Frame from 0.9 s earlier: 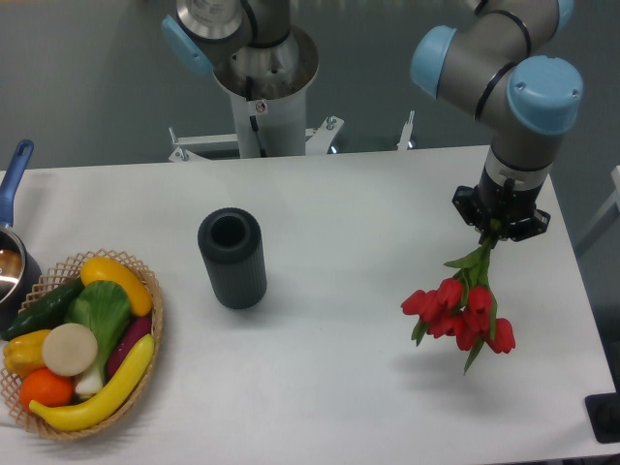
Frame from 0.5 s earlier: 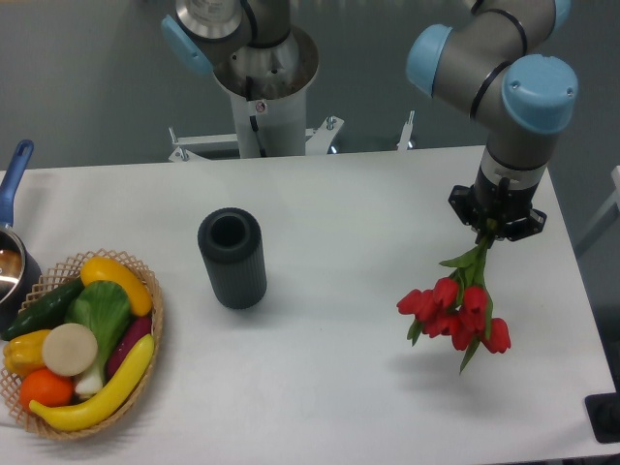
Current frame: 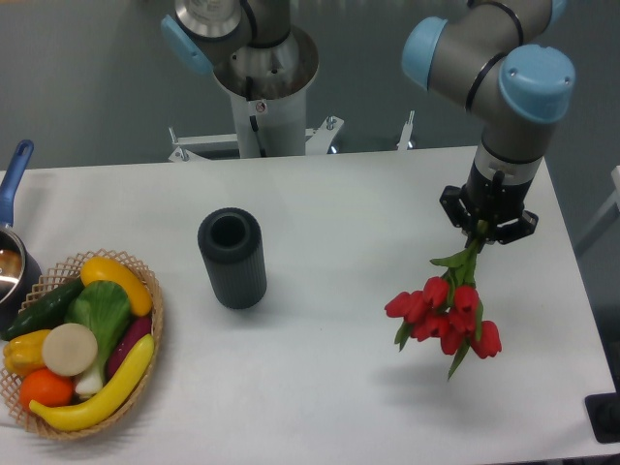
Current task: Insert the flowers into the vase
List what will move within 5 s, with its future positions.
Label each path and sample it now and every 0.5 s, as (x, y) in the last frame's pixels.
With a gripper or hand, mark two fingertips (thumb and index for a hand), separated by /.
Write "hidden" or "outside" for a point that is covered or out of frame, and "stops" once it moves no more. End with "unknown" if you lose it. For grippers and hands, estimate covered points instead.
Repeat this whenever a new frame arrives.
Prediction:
red tulip bouquet: (447, 309) (423, 325) (400, 325) (369, 295) (325, 228) (278, 173) (231, 157) (210, 163) (206, 175) (201, 188) (203, 218)
gripper: (476, 244)/(474, 243) (440, 272)/(439, 272) (411, 285)/(409, 284) (366, 288)/(363, 286) (323, 253)/(321, 251) (276, 214)/(274, 212) (236, 203)/(233, 200) (222, 207)/(218, 203) (221, 220)/(216, 215) (221, 228)/(213, 220) (225, 235)/(210, 220)

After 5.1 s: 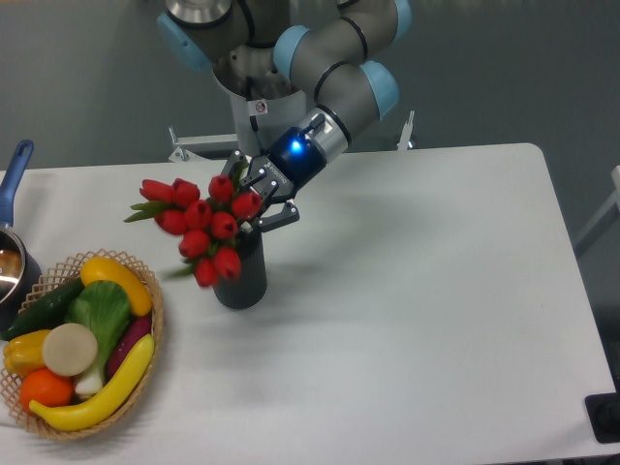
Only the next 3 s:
red tulip bouquet: (203, 226) (209, 229) (209, 229) (209, 229) (209, 229) (221, 252) (230, 269)
dark grey cylindrical vase: (232, 259) (232, 259) (232, 259) (232, 259) (232, 259) (246, 280) (256, 297)
human hand: outside outside outside outside (161, 435)/(184, 419) (198, 365)/(242, 346) (228, 310)/(287, 289)
gripper: (227, 237)/(209, 218) (231, 238)/(208, 213) (251, 237)/(211, 196) (299, 221)/(251, 186) (367, 202)/(314, 180) (443, 175)/(391, 166) (494, 136)/(440, 134)

